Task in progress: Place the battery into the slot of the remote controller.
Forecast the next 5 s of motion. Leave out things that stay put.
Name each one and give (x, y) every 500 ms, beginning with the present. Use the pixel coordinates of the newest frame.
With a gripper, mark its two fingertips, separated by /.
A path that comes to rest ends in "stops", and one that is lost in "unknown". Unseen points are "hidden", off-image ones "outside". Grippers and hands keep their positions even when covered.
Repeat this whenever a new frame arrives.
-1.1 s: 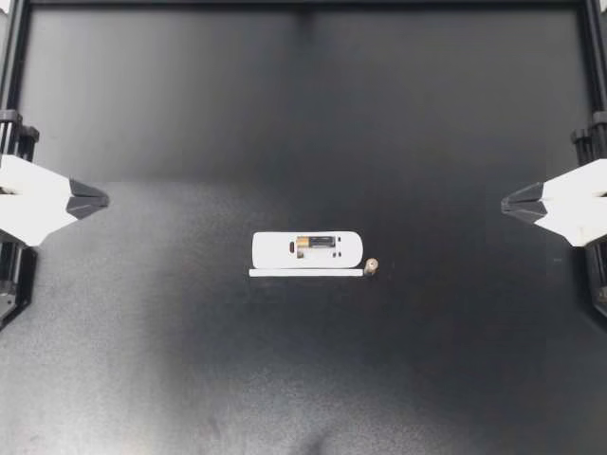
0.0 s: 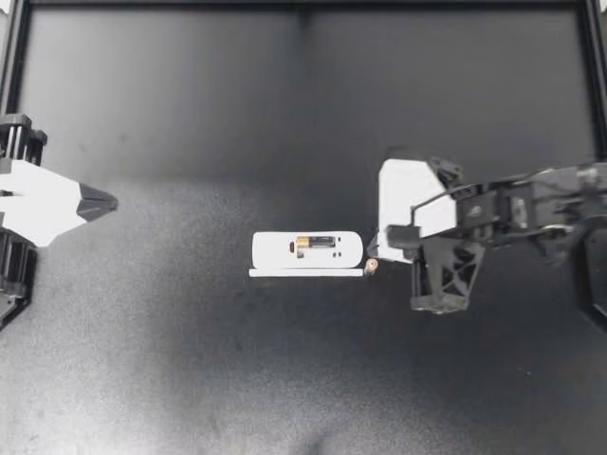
black and copper battery: (371, 267) (371, 267) (370, 267) (369, 267) (355, 259) (333, 248) (324, 249) (321, 250) stops
robot's left gripper: (103, 203)/(103, 203) (105, 206)/(105, 207) (106, 207)/(106, 207) (106, 207)/(106, 207) (164, 222)/(164, 222) (237, 235)/(237, 235) (260, 249)/(260, 249) stops
robot's right gripper: (377, 253)/(377, 249) (371, 281)/(372, 241) (371, 287)/(371, 248) (372, 278)/(372, 259) (360, 268)/(361, 253) (340, 248)/(341, 233) (336, 254)/(336, 239) (331, 255)/(332, 241) (327, 258)/(328, 244) (329, 268)/(331, 236) (326, 243)/(339, 224)

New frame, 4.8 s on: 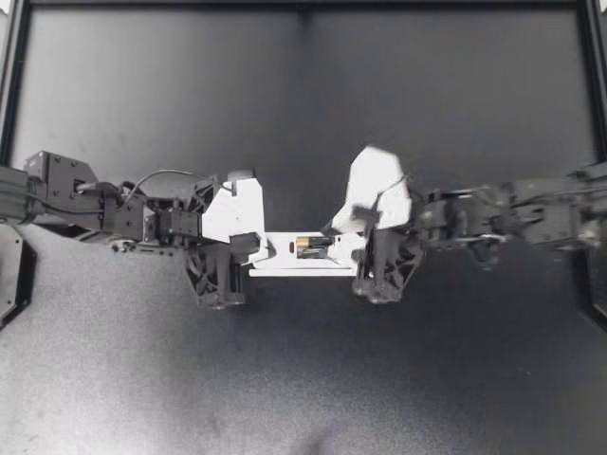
robot's left gripper: (263, 252)/(263, 252) (262, 252)/(262, 252) (261, 253)/(261, 253) (260, 253)/(260, 253) (261, 252)/(261, 252) (308, 244)/(308, 244) (319, 247)/(319, 247) (285, 226)/(285, 226) (259, 216)/(259, 216) stops
robot's right gripper: (324, 262)/(330, 227) (344, 237)/(349, 237) (348, 245)/(350, 244) (338, 248)/(341, 248) (334, 253)/(337, 252) (371, 242)/(374, 240) (375, 243)/(377, 241) (353, 222)/(354, 218) (346, 221)/(347, 217) (345, 222)/(346, 218) (342, 227)/(343, 223)

